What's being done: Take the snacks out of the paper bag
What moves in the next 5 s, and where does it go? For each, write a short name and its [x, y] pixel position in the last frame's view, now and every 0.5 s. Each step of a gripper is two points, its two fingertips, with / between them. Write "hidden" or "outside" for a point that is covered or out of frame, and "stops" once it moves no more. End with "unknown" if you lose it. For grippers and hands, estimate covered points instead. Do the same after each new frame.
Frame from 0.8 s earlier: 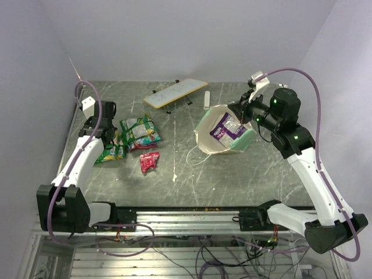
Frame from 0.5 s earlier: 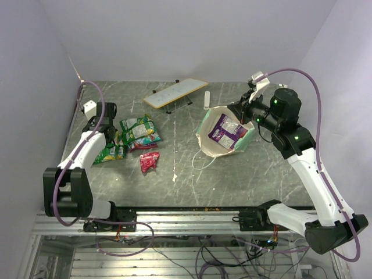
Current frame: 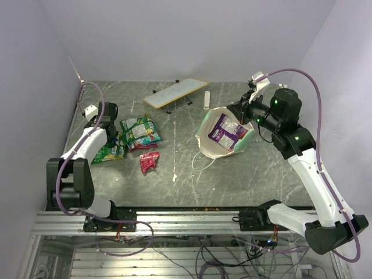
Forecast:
green paper bag: [224, 133] [224, 133] [220, 140] [220, 140] [220, 141] [220, 143] [220, 141] [221, 139] [221, 139] [221, 140] [219, 138]
purple snack packet: [227, 132] [227, 132] [226, 137] [225, 138] [224, 139] [223, 140] [224, 139] hidden [224, 137] [223, 137] [218, 135]
robot's left gripper: [103, 142]/[109, 137] [93, 136]/[106, 123] [152, 128]/[166, 125] [201, 162]/[206, 165] [219, 155]/[221, 156] [220, 153]/[223, 155] [215, 134]/[227, 140] [216, 129]/[232, 132] [220, 132]/[220, 132] [218, 135]/[218, 135] [215, 136]/[215, 136]
robot's right gripper: [228, 106]/[228, 105] [227, 106]/[228, 106] [210, 128]/[210, 127] [206, 133]/[206, 132] [207, 127]/[208, 127] [209, 125]/[209, 124] [210, 123]/[210, 122] [210, 122]/[211, 122] [214, 120]/[215, 120] [217, 118]/[217, 118] [217, 115]/[218, 114]

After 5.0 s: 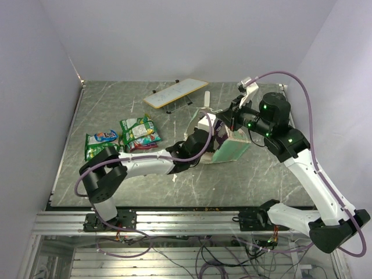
green paper bag: [219, 138] [219, 142] [217, 139] [214, 138] [214, 138] [215, 137] [216, 135] [227, 133] [245, 128] [255, 129] [252, 128]
purple snack packet: [217, 135] [213, 142] [202, 136] [187, 119] [166, 115] [153, 126] [176, 156] stops
green snack packet with white label: [137, 128] [137, 128] [137, 128] [137, 128] hidden [137, 128] [139, 125] hidden hidden hidden [135, 112]
robot's left gripper: [215, 136]/[215, 136] [207, 138]/[207, 138] [194, 134]/[194, 134] [180, 113]/[180, 113] [154, 96]/[154, 96] [144, 89]/[144, 89] [145, 94]/[147, 93] [146, 127]/[160, 125] [151, 121]/[166, 118] [155, 115]/[170, 112] [136, 81]/[154, 79]
robot's right gripper: [217, 114]/[218, 113] [220, 113]/[221, 113] [226, 109]/[226, 109] [226, 109]/[226, 109] [230, 112]/[231, 112] [233, 116]/[233, 115] [236, 117]/[237, 116] [251, 103]/[252, 103] [272, 116]/[274, 116] [271, 101]/[299, 105] [276, 84]/[305, 87]

